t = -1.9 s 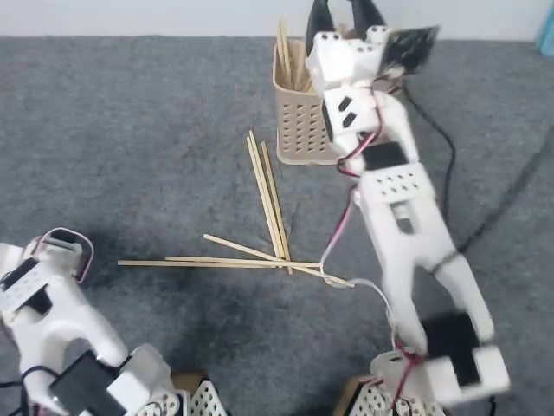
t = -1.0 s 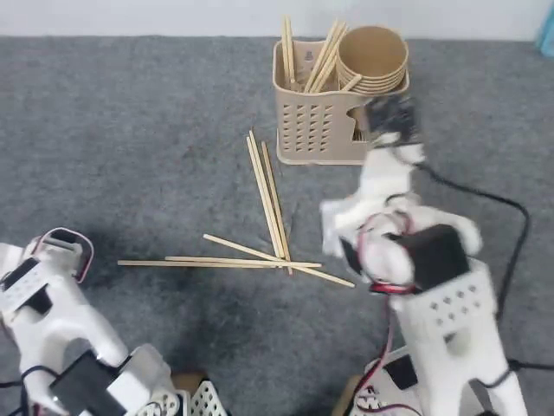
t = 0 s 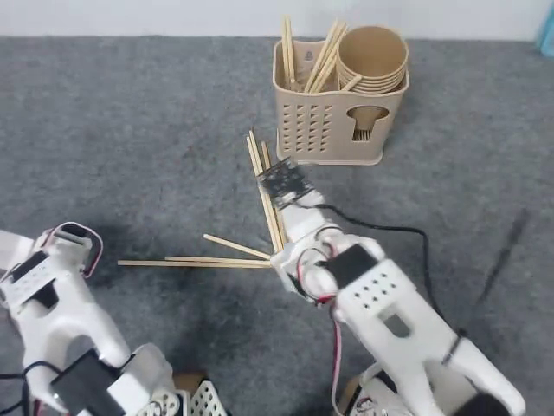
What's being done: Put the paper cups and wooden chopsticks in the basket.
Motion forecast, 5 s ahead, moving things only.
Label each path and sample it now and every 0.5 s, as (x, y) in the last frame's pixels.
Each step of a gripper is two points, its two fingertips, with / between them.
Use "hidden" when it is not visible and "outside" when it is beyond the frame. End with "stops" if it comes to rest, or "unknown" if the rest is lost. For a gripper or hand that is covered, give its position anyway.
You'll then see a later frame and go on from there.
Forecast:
wooden chopstick: (279, 261) (277, 262) (274, 263) (272, 268) (271, 265) (271, 265) (271, 265) (271, 265) (267, 265) (264, 265) (261, 267)
left gripper: (87, 267)/(80, 262) (87, 267)/(80, 262) (87, 267)/(80, 262) (87, 267)/(80, 262) (87, 267)/(80, 262) (86, 267)/(79, 262) (82, 268)/(75, 263) (73, 265)/(66, 260) stops
right gripper: (286, 272)/(306, 258) (265, 272)/(283, 257) (244, 272)/(260, 257) (248, 267)/(255, 258) (244, 257)/(250, 249) (235, 253)/(245, 242) (237, 239)/(252, 225) (213, 236)/(228, 221) (215, 245)/(226, 233) (215, 250)/(223, 240) (211, 245)/(217, 238)

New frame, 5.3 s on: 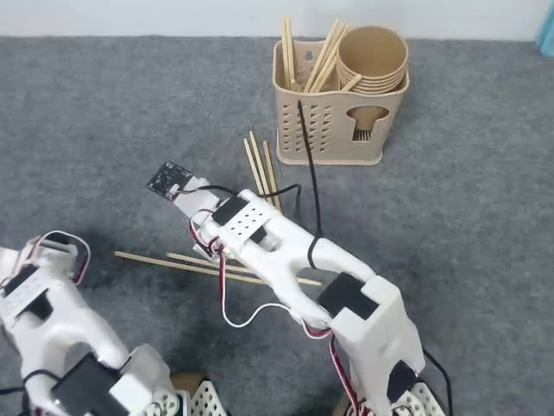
wooden chopstick: (260, 268) (248, 239) (269, 146) (316, 208) (322, 158) (316, 71) (313, 11) (318, 50) (318, 62) (317, 74) (317, 76)
wooden chopstick: (244, 270) (241, 285) stops
right gripper: (208, 243)/(213, 237) (196, 192)/(202, 185) (231, 73)/(242, 68) (308, 130)/(322, 126) (326, 103)/(340, 101) (329, 46)/(341, 45) (329, 0)/(341, 0) (318, 15)/(332, 14) (292, 90)/(312, 84) (266, 165)/(293, 154) (244, 209)/(268, 196)

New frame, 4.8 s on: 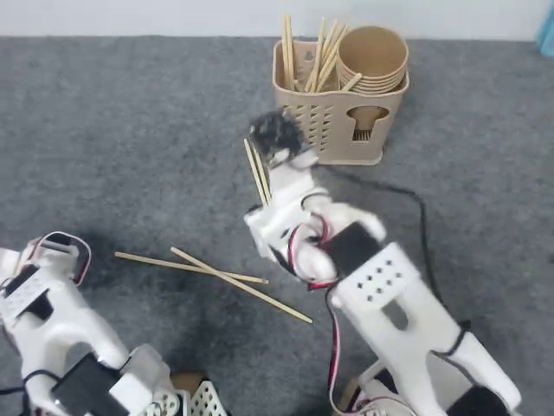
wooden chopstick: (264, 204) (264, 204) (264, 204) (261, 206) (274, 216) (306, 246) (333, 263) (328, 156) (321, 57) (319, 44) (318, 65)
left gripper: (73, 265)/(66, 260) (73, 265)/(66, 260) (73, 265)/(66, 260) (75, 260)/(69, 254) (76, 257)/(69, 252) (80, 254)/(74, 249) (96, 247)/(89, 242) (118, 228)/(111, 223) (121, 227)/(114, 222) stops
right gripper: (253, 210)/(277, 196) (241, 202)/(263, 190) (244, 184)/(263, 175) (245, 180)/(253, 176) (249, 179)/(255, 175) (273, 206)/(280, 201) (299, 218)/(307, 213) (311, 110)/(321, 108) (316, 31)/(327, 31) (317, 0)/(328, 0) (310, 46)/(324, 44)

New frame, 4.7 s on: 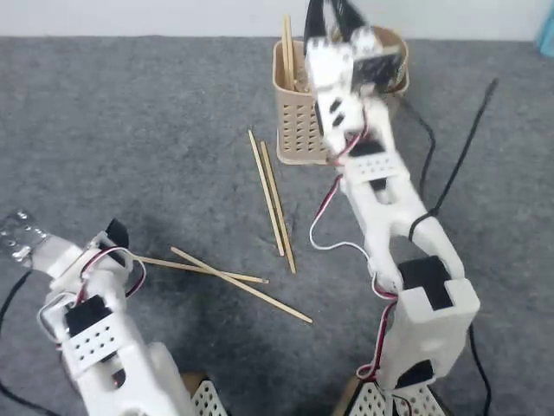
wooden chopstick: (319, 62) (318, 67) (318, 72) (318, 76) stops
wooden chopstick: (278, 207) (278, 207) (278, 207) (278, 207) (278, 207) (282, 215) (290, 228) (299, 246) (312, 272) (311, 292) (302, 302)
wooden chopstick: (266, 193) (266, 193) (266, 193) (266, 193) (266, 193) (270, 200) (278, 210) (292, 232) (314, 269) (315, 275) (305, 263)
left gripper: (121, 224)/(114, 219) (123, 227)/(116, 222) (124, 230)/(117, 224) (126, 232)/(119, 227) (121, 235)/(114, 230) (118, 236)/(111, 231) stops
right gripper: (316, 0)/(328, 0) (306, 77)/(322, 73) (297, 154)/(316, 147) (287, 231)/(310, 220) (274, 223)/(294, 213) (272, 221)/(288, 212) (278, 221)/(288, 216) (289, 236)/(296, 231) (307, 271)/(314, 265) (310, 285)/(322, 275) (290, 283)/(307, 267)

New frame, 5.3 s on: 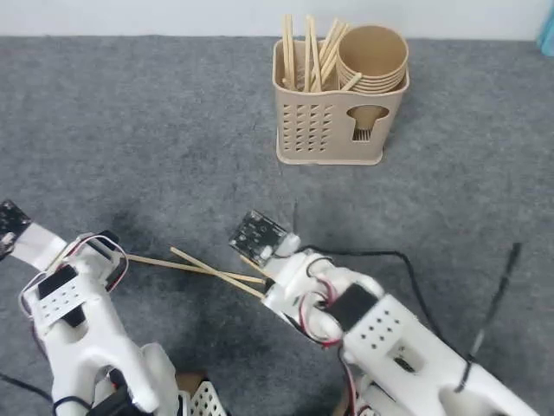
wooden chopstick: (302, 302) (302, 302) (296, 295) (296, 291) (284, 271) (234, 244) (234, 247) (234, 247) (234, 247) (236, 245) (247, 243)
left gripper: (115, 237)/(108, 231) (115, 237)/(108, 231) (115, 237)/(108, 231) (115, 237)/(108, 231) (115, 237)/(108, 231) (114, 237)/(107, 232) (102, 239)/(94, 234) (72, 242)/(65, 237) (60, 243)/(52, 238) stops
right gripper: (268, 283)/(285, 266) (248, 272)/(264, 257) (255, 264)/(262, 257) (254, 258)/(261, 252) (260, 219)/(266, 213) (302, 169)/(311, 164) (272, 216)/(284, 207) (226, 228)/(239, 214) (202, 228)/(211, 218) (195, 212)/(202, 205) (201, 194)/(207, 188)

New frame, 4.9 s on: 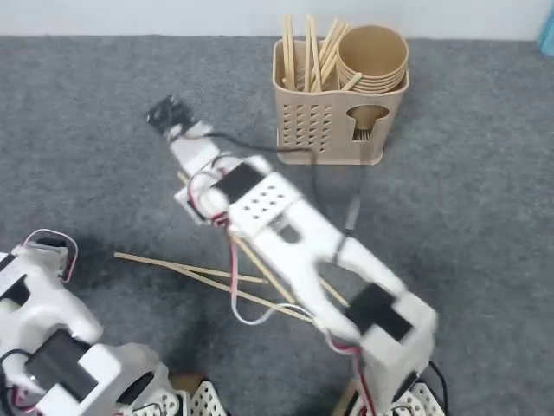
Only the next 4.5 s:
wooden chopstick: (239, 242) (280, 245) (308, 137) (315, 37) (310, 49) (297, 74) (292, 82) stops
left gripper: (59, 243)/(51, 238) (59, 243)/(51, 238) (59, 243)/(51, 238) (60, 242)/(53, 238) (62, 242)/(54, 237) (62, 242)/(55, 237) (81, 234)/(73, 230) (133, 225)/(123, 222) (192, 216)/(179, 214) (251, 206)/(235, 206)
right gripper: (192, 195)/(198, 189) (235, 188)/(244, 182) (304, 81)/(314, 78) (319, 13)/(329, 13) (307, 0)/(323, 0) (315, 0)/(358, 0) (386, 64)/(434, 66) (401, 138)/(441, 141) (398, 211)/(430, 214) (395, 284)/(419, 288)

